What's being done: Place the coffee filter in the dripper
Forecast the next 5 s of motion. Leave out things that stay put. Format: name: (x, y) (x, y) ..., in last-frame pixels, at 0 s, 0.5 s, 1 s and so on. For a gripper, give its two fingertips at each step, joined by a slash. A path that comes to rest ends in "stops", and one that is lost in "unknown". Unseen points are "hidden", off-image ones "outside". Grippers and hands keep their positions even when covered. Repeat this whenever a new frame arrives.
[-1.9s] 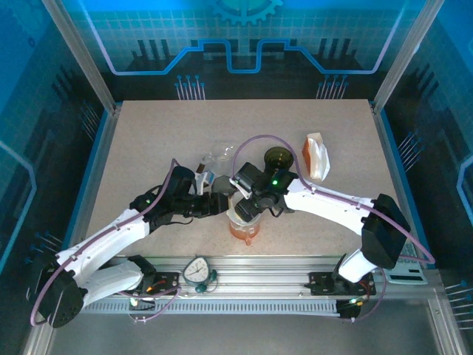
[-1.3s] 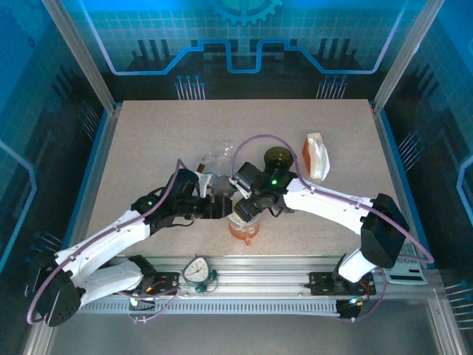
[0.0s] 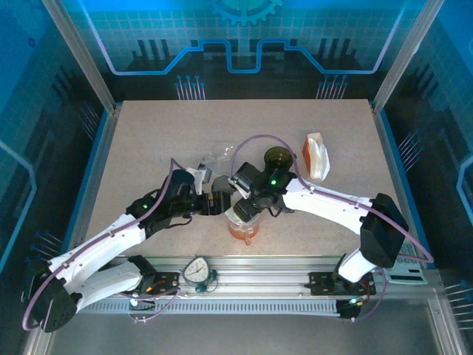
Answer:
robot's left gripper: (214, 200)/(231, 200) (216, 199)/(232, 200) (212, 198)/(227, 198) (206, 198)/(222, 198) (212, 198)/(228, 199) (217, 202)/(229, 202) (221, 203)/(228, 203) (221, 203)/(228, 203) (221, 203)/(228, 203) (217, 202)/(228, 201) (205, 196)/(222, 194)
robot's right gripper: (243, 211)/(256, 198) (243, 211)/(256, 198) (242, 211)/(256, 198) (242, 211)/(256, 198) (242, 211)/(256, 198) (242, 211)/(256, 198) (242, 211)/(256, 198) (247, 205)/(263, 192) (252, 209)/(269, 196) (255, 198)/(273, 185) (264, 194)/(289, 182)

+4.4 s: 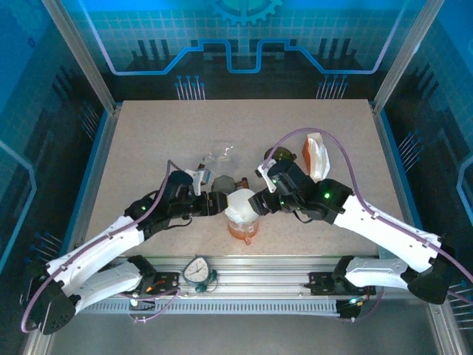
white paper coffee filter: (242, 205) (242, 205) (242, 205) (242, 205) (242, 205) (242, 205) (242, 205) (242, 204) (238, 201) (221, 185) (199, 170)
orange glass carafe with clear dripper: (243, 223) (243, 223) (243, 223) (243, 223) (243, 223) (243, 223) (243, 223) (242, 222) (239, 218) (222, 203) (202, 188)
grey glass server with wooden handle: (226, 192) (226, 192) (226, 192) (226, 192) (224, 192) (222, 191) (217, 195) (206, 202) (194, 208) (181, 211) (177, 212)
robot's left gripper: (218, 202)/(228, 201) (210, 197)/(224, 196) (187, 191)/(204, 183) (200, 186)/(212, 181) (209, 180)/(216, 179) (206, 189)/(210, 189) (200, 195)/(201, 195) (187, 208)/(188, 207) (175, 212)/(176, 211) (163, 217)/(164, 216) (159, 218)/(161, 217)
robot's right gripper: (254, 199)/(273, 186) (261, 196)/(286, 182) (272, 202)/(293, 194) (273, 212)/(292, 205) (274, 216)/(293, 209) (273, 220)/(292, 214) (266, 234)/(282, 228) (259, 236)/(268, 232) (249, 233)/(256, 230) (231, 215)/(238, 212) (211, 199)/(217, 196)

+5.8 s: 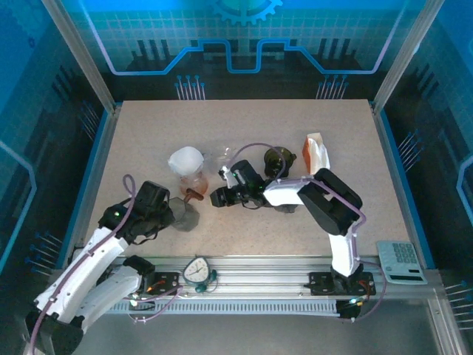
grey glass server with wooden handle: (183, 213) (214, 217) (236, 216) stops
smoky grey dripper: (286, 195) (286, 195) (286, 195) (286, 195) (286, 195) (286, 195) (274, 198) (255, 203) (236, 209) stops
robot's left gripper: (166, 218)/(167, 217) (197, 217)/(198, 217) (221, 212)/(222, 212) (221, 214)/(223, 214) (218, 204)/(235, 206) (201, 206)/(226, 207) (198, 206)/(222, 206) (194, 204)/(219, 204) (191, 203)/(216, 203) stops
robot's right gripper: (211, 200)/(219, 198) (239, 201)/(249, 196) (263, 202)/(278, 196) (275, 201)/(292, 197) (295, 191)/(310, 192) (294, 191)/(301, 192) (297, 188)/(298, 188) (261, 187)/(262, 187) (244, 199)/(245, 199) (241, 198)/(242, 198) (239, 199)/(244, 197)

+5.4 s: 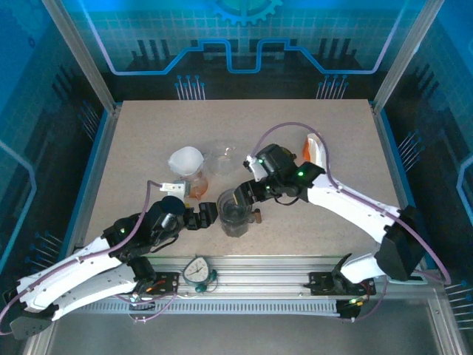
white paper coffee filter: (321, 160) (321, 160) (321, 160) (321, 160) (321, 160) (321, 159) (326, 160) (300, 170) (263, 187) (244, 198) (234, 202)
robot's right gripper: (238, 197)/(252, 192) (288, 161)/(302, 160) (314, 155)/(323, 156) (318, 157)/(325, 158) (318, 152)/(322, 153) (320, 151)/(320, 151) (327, 147)/(327, 147) (314, 151)/(314, 151) (266, 183)/(266, 183) (245, 196)/(245, 196) (233, 203)/(233, 203)

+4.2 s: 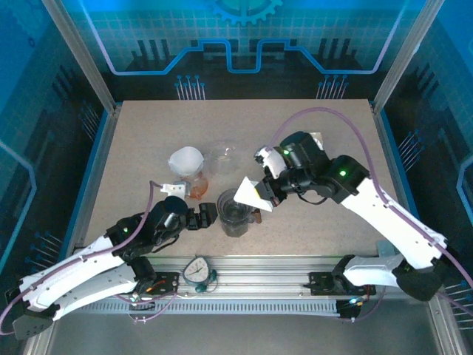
white paper coffee filter: (251, 195) (239, 199) (234, 204) stops
robot's left gripper: (189, 207)/(214, 206) (185, 204)/(210, 204) (185, 205)/(209, 205) (184, 205)/(209, 204) (184, 205)/(209, 204) (200, 201)/(220, 201) (211, 203)/(224, 204) stops
robot's right gripper: (257, 190)/(257, 190) (239, 199)/(239, 199) (232, 206)/(232, 206) (232, 209)/(232, 209) (228, 214)/(237, 203) (243, 202)/(256, 189) (246, 198)/(260, 187) (245, 200)/(260, 188) (236, 205)/(251, 190) stops

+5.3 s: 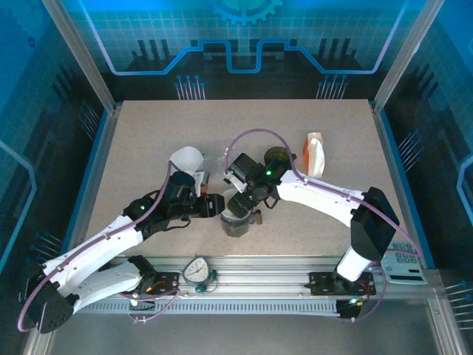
robot's left gripper: (215, 203)/(225, 203) (218, 203)/(222, 203) (217, 204)/(221, 204) (215, 204)/(223, 204) (216, 205)/(222, 204) (216, 205)/(222, 205) (215, 205)/(224, 204) (209, 204)/(222, 202) (190, 200)/(210, 197) (183, 207)/(206, 203) (183, 209)/(206, 205)
robot's right gripper: (237, 209)/(252, 193) (237, 208)/(252, 193) (237, 208)/(252, 193) (237, 208)/(252, 192) (239, 199)/(257, 183) (247, 202)/(265, 187) (248, 188)/(272, 173) (259, 186)/(282, 174) (258, 173)/(278, 168) (229, 150)/(245, 145) (224, 151)/(235, 146)

